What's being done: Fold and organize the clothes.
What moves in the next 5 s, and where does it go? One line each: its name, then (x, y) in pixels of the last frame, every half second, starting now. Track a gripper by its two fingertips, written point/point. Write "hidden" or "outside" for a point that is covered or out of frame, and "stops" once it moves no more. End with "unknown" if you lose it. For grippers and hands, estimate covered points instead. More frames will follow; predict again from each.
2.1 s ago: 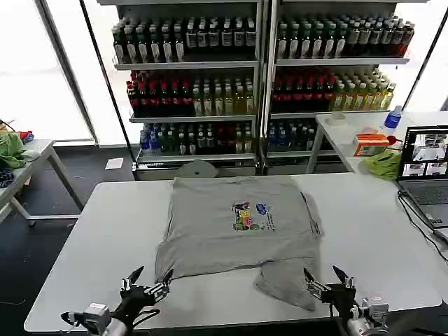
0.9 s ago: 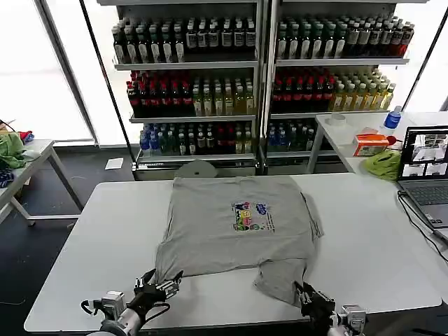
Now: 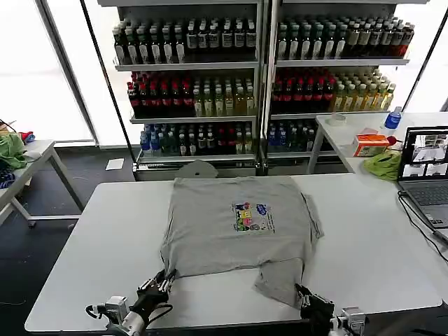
grey printed shirt: (239, 229) (237, 230) (231, 232) (222, 237) (222, 228) (222, 218) stops
robot's left gripper: (173, 274)/(174, 274) (166, 270)/(167, 270) (153, 270)/(154, 270) (138, 264)/(139, 264) (140, 243)/(140, 244) (151, 222)/(151, 222) (149, 217)/(169, 215) (136, 221)/(157, 220) (137, 239)/(158, 239) (144, 241)/(147, 241) (152, 241)/(152, 241)
robot's right gripper: (296, 281)/(296, 281) (293, 274)/(293, 274) (281, 289)/(281, 289) (274, 272)/(274, 272) (281, 239)/(281, 239) (281, 215)/(281, 215) (268, 216)/(290, 213) (281, 220)/(304, 217) (300, 242)/(302, 242) (294, 251)/(294, 251) (294, 252)/(294, 252)

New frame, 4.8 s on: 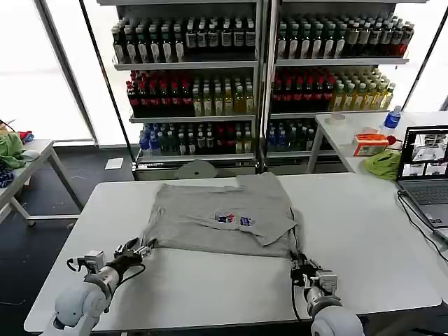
grey printed shirt: (223, 217) (222, 219) (222, 221) (221, 233) (218, 249) stops
robot's left gripper: (150, 241)/(150, 241) (154, 242)/(154, 242) (151, 248)/(151, 248) (148, 268)/(148, 268) (124, 287)/(148, 286) (116, 280)/(141, 279) (116, 256)/(139, 257) (124, 233)/(145, 234) (133, 220)/(152, 220) (138, 218)/(157, 217) (142, 217)/(158, 217)
robot's right gripper: (293, 251)/(293, 251) (294, 252)/(294, 252) (291, 254)/(291, 254) (296, 262)/(296, 262) (290, 277)/(314, 269) (290, 274)/(315, 266) (284, 236)/(306, 229) (269, 202)/(287, 196) (256, 191)/(274, 187) (246, 193)/(260, 189) (250, 193)/(250, 193)

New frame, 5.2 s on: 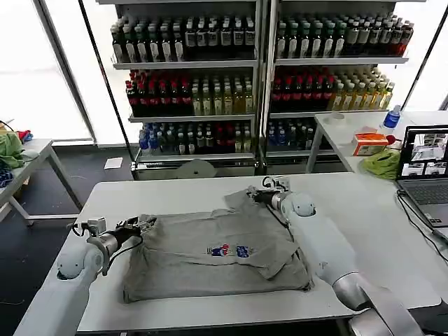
grey printed shirt: (218, 251) (218, 251) (218, 251) (218, 250) (218, 253) (219, 261) (220, 268) stops
robot's left gripper: (143, 218)/(156, 218) (154, 220)/(154, 220) (153, 217)/(153, 217) (148, 212)/(148, 212) (144, 219)/(144, 219) (143, 242)/(143, 242) (132, 260)/(155, 261) (116, 258)/(142, 257) (122, 263)/(147, 259) (131, 269)/(145, 266) (145, 272)/(145, 272)
robot's right gripper: (249, 194)/(249, 194) (249, 194)/(249, 194) (250, 191)/(250, 191) (255, 186)/(255, 186) (274, 198)/(274, 198) (285, 227)/(285, 227) (281, 245)/(302, 242) (290, 230)/(313, 222) (297, 226)/(321, 217) (295, 221)/(320, 212) (295, 218)/(320, 209)

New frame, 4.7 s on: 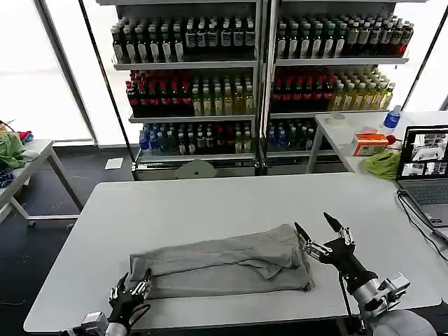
grey printed shirt: (220, 268) (221, 268) (214, 267) (157, 265) (159, 263) (178, 263) (187, 264) stops
robot's left gripper: (141, 271)/(141, 271) (146, 272)/(146, 272) (134, 265)/(134, 265) (75, 252)/(75, 251) (96, 230)/(96, 230) (162, 231)/(163, 231) (198, 241)/(208, 240) (203, 247)/(225, 246) (175, 234)/(198, 233) (139, 246)/(162, 243) (151, 255)/(152, 255)
robot's right gripper: (295, 219)/(320, 211) (294, 217)/(319, 208) (292, 213)/(317, 204) (290, 212)/(315, 204) (290, 216)/(315, 208) (292, 227)/(317, 220) (296, 234)/(321, 227) (298, 234)/(324, 226) (298, 230)/(323, 223) stops

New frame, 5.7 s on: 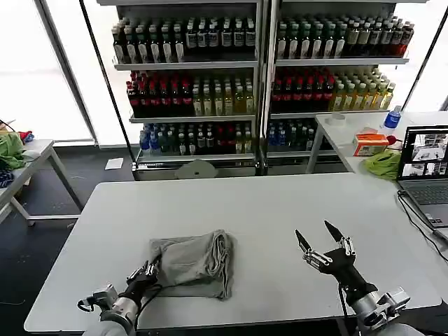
grey printed shirt: (189, 265) (152, 261) (115, 256) (94, 253) (140, 256) (186, 260) (195, 260) (195, 260) (197, 260) (210, 259) (228, 257)
robot's left gripper: (160, 258)/(160, 258) (136, 258)/(136, 258) (52, 238)/(53, 238) (80, 216)/(80, 216) (177, 229)/(196, 222) (223, 232)/(240, 224) (182, 208)/(199, 201) (152, 209)/(170, 201) (144, 212)/(162, 204) (140, 214)/(158, 206) (140, 216)/(158, 208)
robot's right gripper: (296, 228)/(321, 219) (296, 225)/(320, 217) (296, 221)/(320, 214) (298, 219)/(323, 212) (298, 223)/(323, 217) (283, 229)/(305, 225) (245, 251)/(266, 247) (233, 258)/(245, 257) (227, 255)/(227, 255) (239, 248)/(239, 248) (256, 242)/(275, 241)

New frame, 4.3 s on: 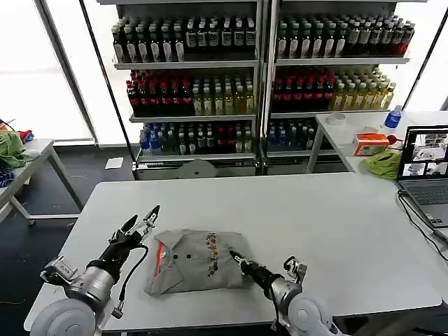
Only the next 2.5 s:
grey printed shirt: (199, 260) (227, 257) (229, 257) (232, 256) stops
robot's left gripper: (140, 214)/(158, 205) (140, 215)/(159, 207) (138, 216)/(157, 208) (126, 220)/(150, 215) (117, 228)/(145, 225) (112, 240)/(141, 238)
robot's right gripper: (230, 252)/(230, 252) (247, 245)/(265, 245) (272, 233)/(292, 231) (296, 215)/(320, 211) (307, 225)/(333, 218) (305, 235)/(331, 228)

